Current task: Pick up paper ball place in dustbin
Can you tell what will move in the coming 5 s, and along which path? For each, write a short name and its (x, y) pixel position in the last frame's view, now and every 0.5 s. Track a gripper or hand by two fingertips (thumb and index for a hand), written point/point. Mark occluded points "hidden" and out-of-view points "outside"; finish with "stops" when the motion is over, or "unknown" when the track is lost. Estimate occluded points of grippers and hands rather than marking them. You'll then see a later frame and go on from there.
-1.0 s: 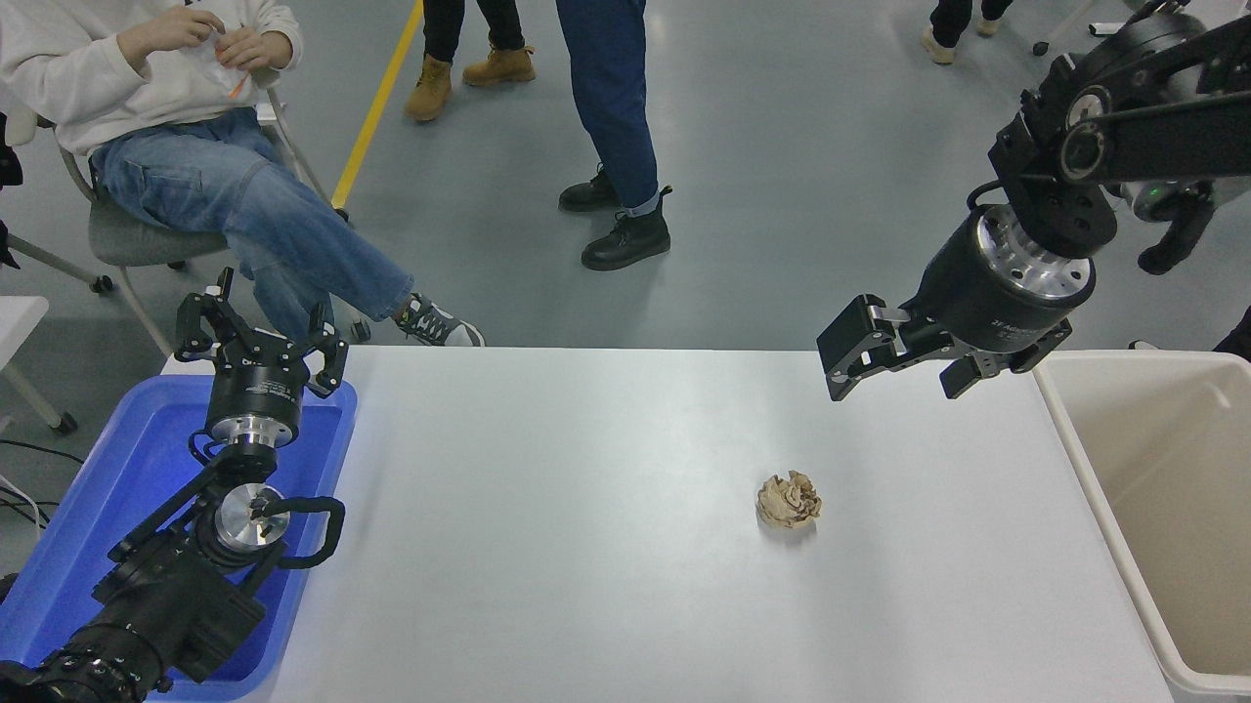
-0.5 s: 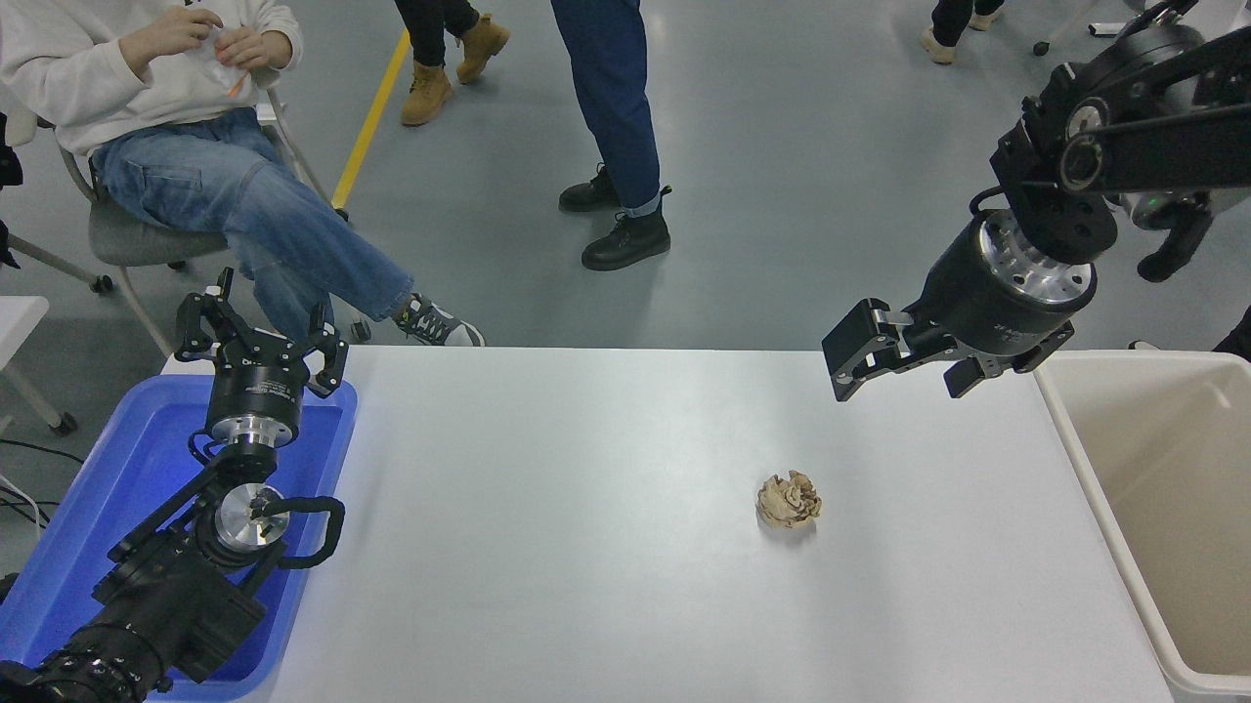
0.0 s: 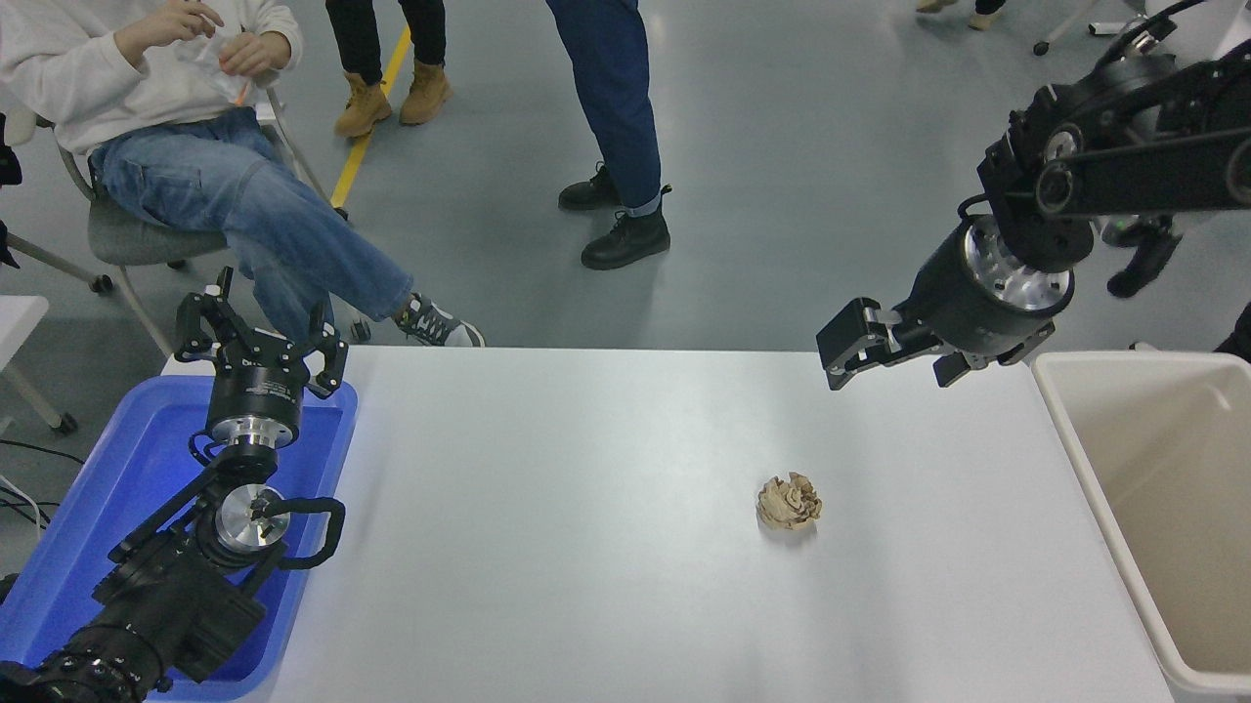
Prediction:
crumpled brown paper ball: (788, 502) (788, 502) (788, 502) (788, 502) (788, 502) (785, 499) (822, 458) (925, 362) (1074, 308) hidden (1235, 469)
human hand on the left: (203, 23)/(221, 22) (197, 16)/(211, 20) (191, 7)/(206, 13) outside outside outside (159, 38)/(197, 49) (228, 92)/(246, 102) (272, 124)/(285, 135) stops
robot's right gripper: (839, 375)/(938, 374) (786, 399)/(869, 394) (777, 436)/(851, 435) (763, 470)/(834, 468) (759, 492)/(828, 492) (784, 503)/(785, 503) (807, 459)/(807, 459) (922, 341)/(922, 341) (1050, 289)/(1050, 289) outside outside

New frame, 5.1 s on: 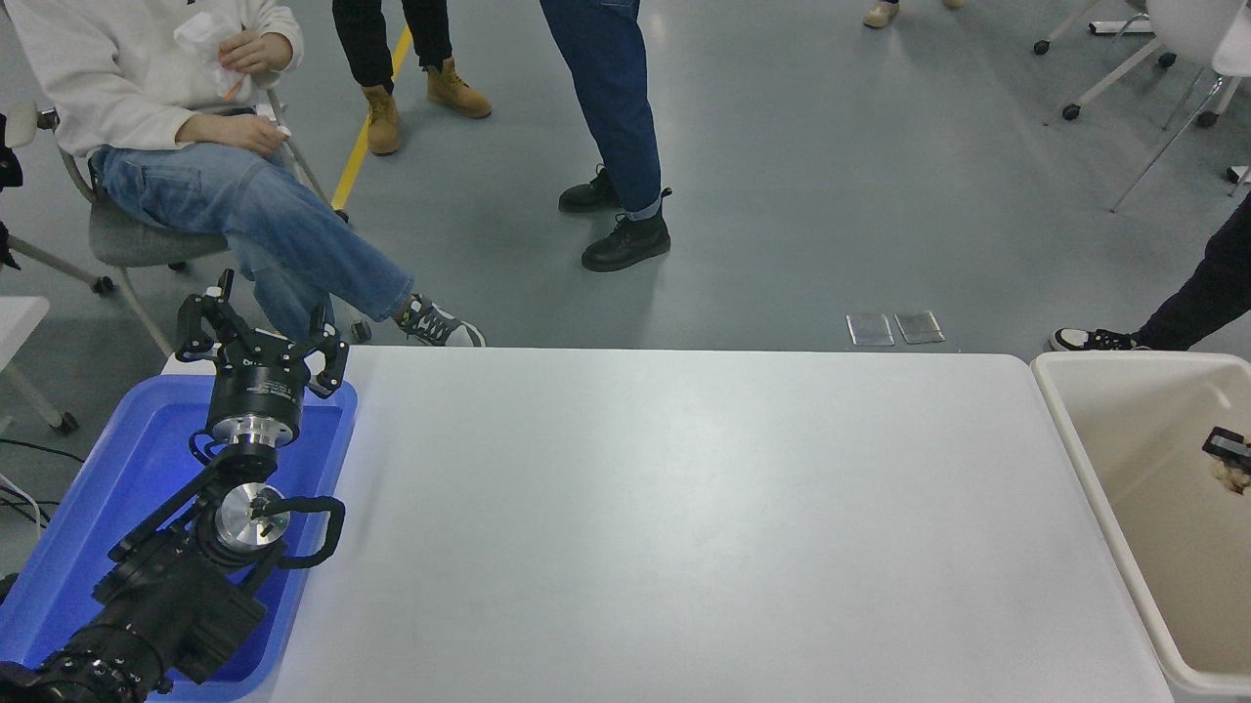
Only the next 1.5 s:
crumpled brown paper ball: (1235, 469) (1204, 508) (1190, 517) hidden
robot's right gripper: outside (1186, 494)/outside (1150, 482)/(1218, 541) (1099, 378)/(1130, 445)

